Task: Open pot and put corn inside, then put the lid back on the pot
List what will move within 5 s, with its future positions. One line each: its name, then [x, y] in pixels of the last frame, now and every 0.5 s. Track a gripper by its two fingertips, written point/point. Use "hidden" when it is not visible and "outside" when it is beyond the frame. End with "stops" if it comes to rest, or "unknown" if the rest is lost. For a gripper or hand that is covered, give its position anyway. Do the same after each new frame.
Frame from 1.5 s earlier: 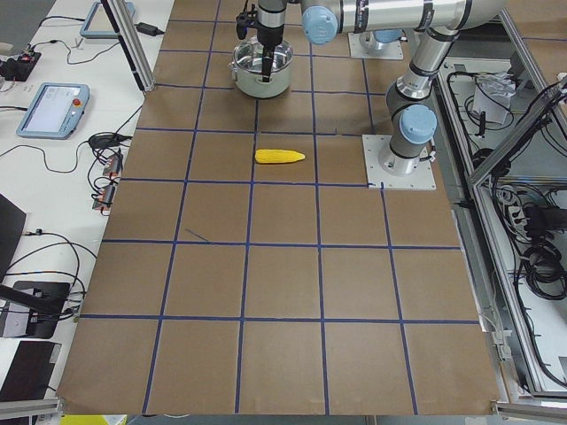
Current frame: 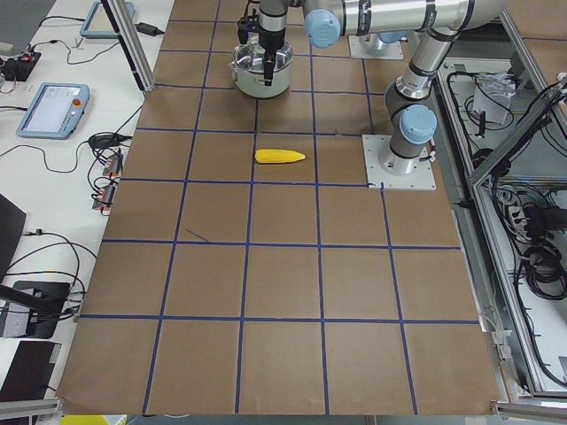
yellow corn cob: [279, 157] [279, 157] [279, 157] [279, 157] [279, 157] [279, 157] [278, 157] [278, 157] [274, 156] [270, 144] [265, 130]
glass pot lid: [262, 54] [262, 54] [262, 54] [262, 54] [262, 54] [262, 54] [262, 54] [262, 54] [262, 53] [260, 48] [258, 43]
robot's left gripper: [268, 86]/[270, 68] [267, 108]/[268, 89] [259, 139]/[259, 121] [266, 154]/[265, 136] [268, 159]/[268, 141] [269, 161]/[268, 143] [270, 162]/[270, 145] [269, 165]/[268, 156] [265, 161]/[264, 156] [259, 149]/[259, 144] [252, 135]/[251, 130]
robot's right gripper: outside [260, 11]/outside [264, 35]/[261, 24] [263, 45]/[260, 34] [261, 46]/[258, 34] [261, 49]/[259, 38] stops

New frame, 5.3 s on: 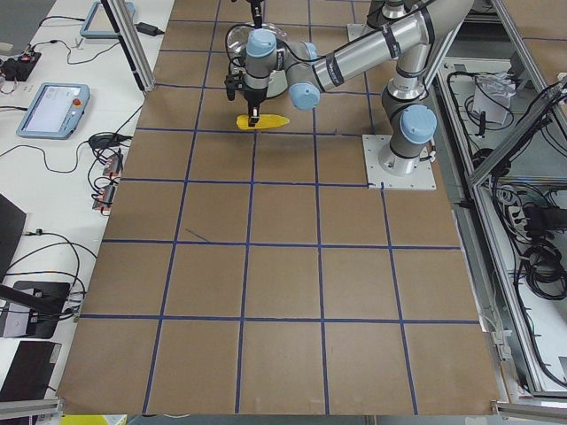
yellow corn cob: [261, 121] [261, 96] [261, 71] [260, 57] [258, 53] [257, 49] [258, 54] [260, 61] [261, 67] stops
robot's left gripper: [252, 127]/[251, 122] [250, 122]/[250, 117] [249, 81]/[249, 77] [251, 59]/[250, 55] [246, 53]/[246, 49] [248, 54]/[248, 51] [249, 56]/[248, 49] [248, 57]/[247, 43] [241, 59]/[241, 44] [242, 69]/[244, 52] [251, 86]/[254, 68]
robot's right gripper: [259, 38]/[257, 31] [250, 8]/[249, 1] outside outside outside outside outside outside outside outside [272, 5]/outside

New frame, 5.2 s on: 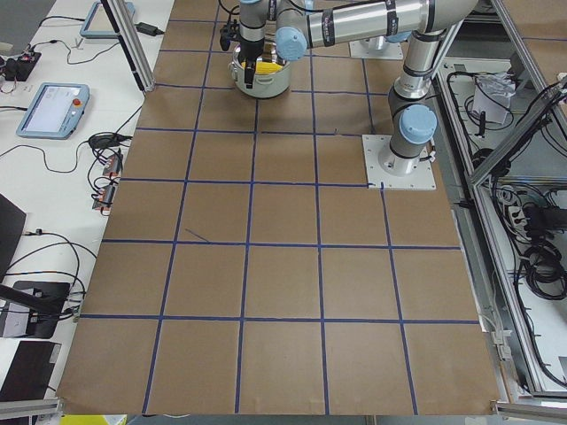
glass pot lid: [251, 35] [253, 42] [254, 48] [256, 50] [258, 51] stops
robot's left gripper: [250, 88]/[253, 70] [247, 87]/[251, 68] [253, 80]/[257, 61] [258, 84]/[262, 65] [260, 88]/[263, 68] [264, 90]/[267, 71] stops
robot's right gripper: [273, 11]/[274, 4] [263, 32]/[264, 25] [257, 47]/[257, 41] [259, 51]/[259, 44] [261, 52]/[261, 45] [263, 51]/[264, 44] [261, 46]/[262, 39] [261, 50]/[262, 43] stops

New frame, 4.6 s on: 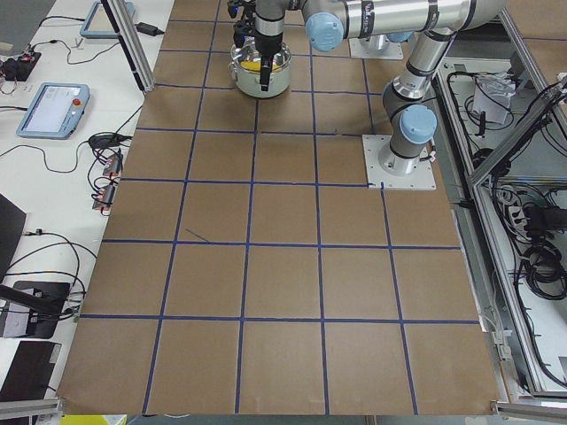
robot's right gripper: [261, 51]/[262, 44] [261, 51]/[262, 44] [262, 52]/[263, 44] [264, 51]/[264, 44] [264, 51]/[265, 44] [264, 51]/[265, 43] [260, 48]/[261, 38] [242, 24]/[243, 13] outside outside outside

